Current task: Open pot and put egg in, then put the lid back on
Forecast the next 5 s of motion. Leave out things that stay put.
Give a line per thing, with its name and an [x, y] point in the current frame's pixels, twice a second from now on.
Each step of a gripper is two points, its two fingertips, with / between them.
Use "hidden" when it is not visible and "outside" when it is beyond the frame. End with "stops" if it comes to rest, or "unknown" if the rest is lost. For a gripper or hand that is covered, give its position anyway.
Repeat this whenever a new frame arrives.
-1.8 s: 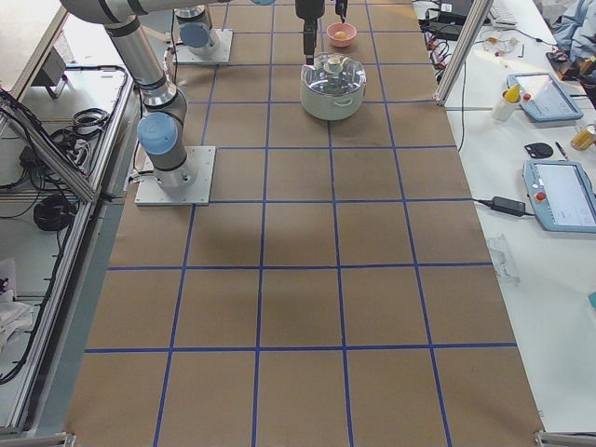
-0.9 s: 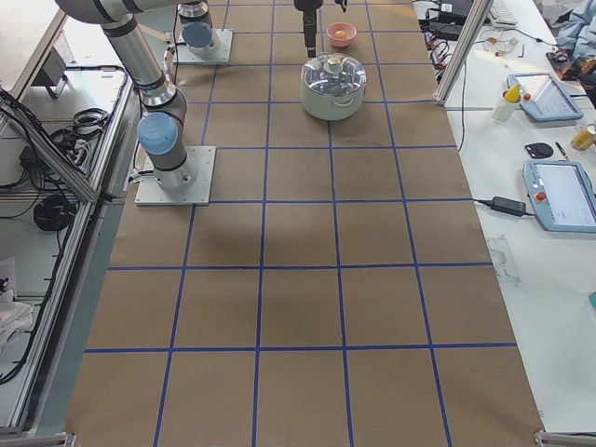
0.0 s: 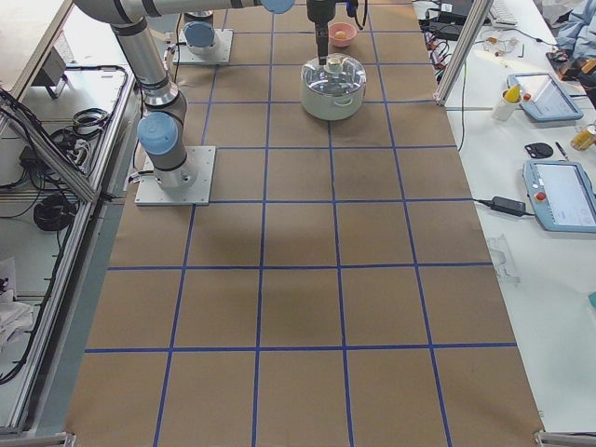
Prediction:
robot's left gripper: outside/[336, 0] [339, 12]/[339, 20] [341, 24]/[341, 32] [342, 30]/[341, 37] [342, 32]/[342, 40] [342, 33]/[342, 41] [341, 35]/[341, 42] [341, 36]/[341, 43] [340, 37]/[340, 42] [338, 32]/[338, 37] [337, 15]/[338, 20]
robot's right gripper: [322, 48]/[324, 66] [328, 51]/[331, 68] [335, 45]/[335, 61] [338, 50]/[337, 67] [330, 54]/[329, 69] [334, 60]/[334, 71] [334, 60]/[334, 72] [334, 62]/[334, 71] [336, 57]/[336, 65] [343, 58]/[344, 67] [330, 65]/[332, 75]

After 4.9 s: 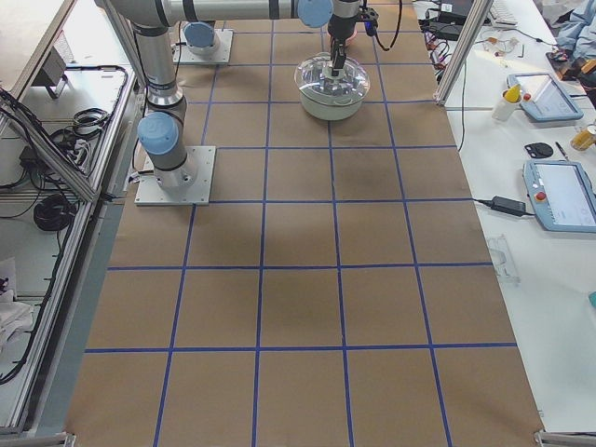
glass pot lid: [332, 79] [328, 84] [325, 88] [324, 91] [324, 95] [326, 100] [326, 101] [327, 100] [328, 77] [330, 54] [332, 58]
robot's left gripper: [337, 19]/[338, 24] [340, 4]/[341, 10] [343, 13]/[344, 18] [340, 32]/[341, 37] [344, 55]/[345, 60] [343, 67]/[344, 73] [342, 60]/[344, 71] [344, 36]/[346, 49] outside/[344, 8] outside outside
robot's right gripper: [333, 65]/[335, 75] [325, 69]/[327, 79] [328, 76]/[329, 86] [326, 77]/[327, 87] [327, 79]/[328, 90] [328, 83]/[330, 94] [329, 87]/[330, 98] [329, 85]/[330, 97] [330, 70]/[332, 80] [330, 41]/[331, 50] [334, 42]/[334, 52]

